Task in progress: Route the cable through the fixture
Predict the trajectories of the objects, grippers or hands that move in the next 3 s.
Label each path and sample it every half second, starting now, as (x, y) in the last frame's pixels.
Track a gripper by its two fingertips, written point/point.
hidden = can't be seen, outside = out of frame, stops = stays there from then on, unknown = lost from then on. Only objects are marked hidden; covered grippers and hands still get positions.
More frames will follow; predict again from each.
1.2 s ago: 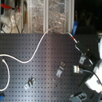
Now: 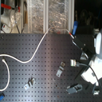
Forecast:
robot's right gripper: (86, 59)/(86, 58) (82, 56)/(83, 55) (79, 54)/(80, 53) (78, 53)/(78, 53) (78, 55)/(79, 54) (79, 54)/(80, 53) (77, 53)/(78, 52)

